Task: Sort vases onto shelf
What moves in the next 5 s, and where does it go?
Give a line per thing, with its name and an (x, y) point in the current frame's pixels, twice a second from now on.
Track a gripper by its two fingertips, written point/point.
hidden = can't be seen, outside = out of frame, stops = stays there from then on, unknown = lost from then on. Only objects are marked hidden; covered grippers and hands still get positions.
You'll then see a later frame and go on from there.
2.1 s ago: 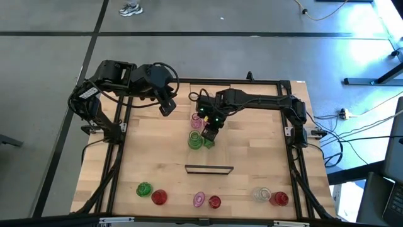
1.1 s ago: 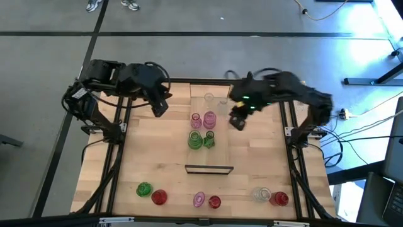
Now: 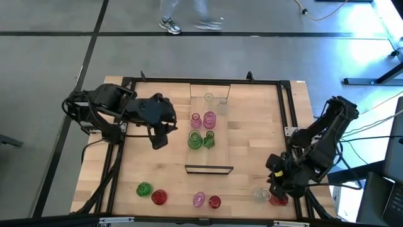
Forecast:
clear glass vase: (261, 194) (261, 194) (259, 195) (258, 192) (256, 173) (250, 141) (232, 127) (218, 120) (211, 120) (209, 119) (209, 115)
robot's left gripper: (176, 123)/(177, 129) (177, 124)/(178, 129) (177, 124)/(178, 129) (178, 120)/(179, 126) (189, 120)/(189, 126) (206, 125)/(205, 131) (217, 111)/(217, 127) (222, 111)/(221, 129) (216, 112)/(216, 126) (218, 114)/(217, 125) (217, 114)/(217, 123)
robot's right gripper: (267, 181)/(269, 177) (266, 190)/(267, 187) (264, 193)/(265, 190) (264, 191)/(264, 191) (266, 174)/(266, 174) (264, 139)/(264, 139) (246, 124)/(246, 124) (223, 116)/(223, 116) (220, 118)/(220, 118) (216, 121)/(216, 121) (216, 119)/(216, 119)

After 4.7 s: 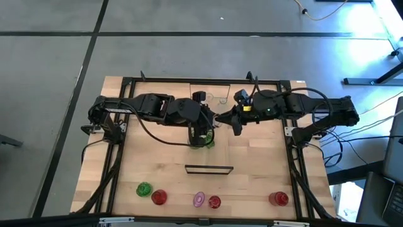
clear glass vase: (208, 119) (210, 111) (209, 101) (197, 88) (189, 93) (185, 101) (191, 103) (196, 103) stops
robot's left gripper: (217, 115)/(217, 124) (217, 109)/(218, 118) (211, 93)/(213, 101) (205, 76)/(209, 83) (187, 82)/(191, 87) (185, 92)/(189, 96) (193, 94)/(196, 99) (197, 96)/(200, 100) stops
robot's right gripper: (216, 120)/(216, 120) (218, 112)/(219, 111) (230, 101)/(232, 98) (239, 100)/(242, 96) (240, 102)/(242, 98) stops

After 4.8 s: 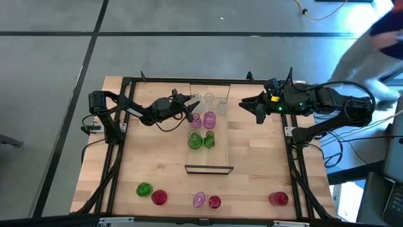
robot's left gripper: (196, 96)/(200, 102) (196, 96)/(200, 102) (197, 97)/(200, 102) (196, 96)/(200, 102) (197, 97)/(200, 103) (196, 97)/(200, 102) (196, 98)/(200, 103) (194, 97)/(200, 105) (193, 97)/(198, 105) (188, 95)/(194, 103) (183, 96)/(187, 104)

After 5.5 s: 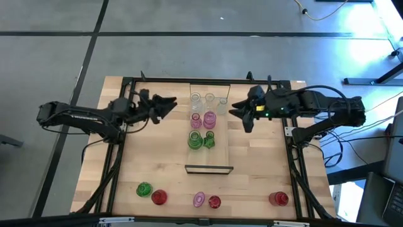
tall red vase: (278, 199) (278, 199) (278, 199) (278, 199) (278, 199) (278, 199) (277, 198) (275, 198) (269, 195) (250, 180) (230, 166)
robot's left gripper: (177, 99)/(177, 104) (172, 120)/(171, 124) (174, 136)/(173, 138) (173, 142)/(172, 144) stops
robot's right gripper: (230, 110)/(232, 105) (240, 131)/(241, 125) (245, 147)/(246, 141) (259, 174)/(260, 168) (280, 199)/(282, 194) (288, 203)/(290, 197) (285, 197)/(287, 191) (284, 201)/(285, 198) (274, 189)/(274, 189) (255, 153)/(255, 152) (232, 146)/(232, 146)

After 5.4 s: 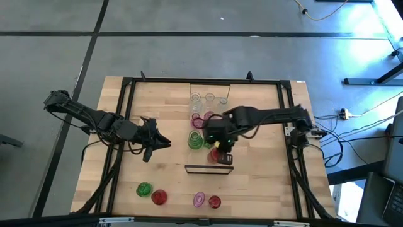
tall red vase: (215, 155) (211, 156) (208, 156) (208, 157) (206, 156) (201, 155) (197, 154) stops
robot's right gripper: (220, 151)/(220, 151) (214, 153)/(214, 153) (210, 152)/(210, 152) (209, 154)/(209, 151) (209, 154)/(209, 151) (206, 150)/(207, 147) (207, 154)/(207, 150) (202, 151)/(202, 150) (204, 153)/(204, 152) (203, 152)/(203, 152) (210, 152)/(210, 152)

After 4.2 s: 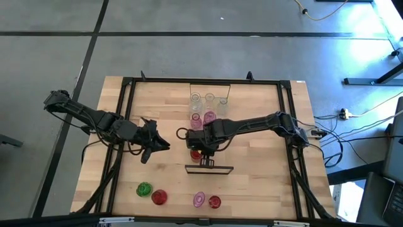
round green vase: (144, 189) (144, 189) (144, 189) (144, 189) (144, 189) (144, 189) (144, 189) (144, 189) (146, 191) (149, 193) (152, 193)
robot's left gripper: (170, 146)/(170, 149) (170, 146)/(170, 149) (170, 146)/(169, 149) (167, 153)/(166, 155) (164, 149)/(164, 151) (159, 161)/(159, 163) (144, 185)/(144, 185) (140, 183)/(139, 188) (140, 187)/(141, 196) (143, 192)/(143, 197) (148, 191)/(148, 196)
robot's right gripper: (205, 152)/(205, 152) (204, 152)/(204, 152) (209, 149)/(209, 149) (235, 128)/(235, 128) (242, 133)/(242, 133) (248, 128)/(248, 128) (249, 124)/(249, 124) stops

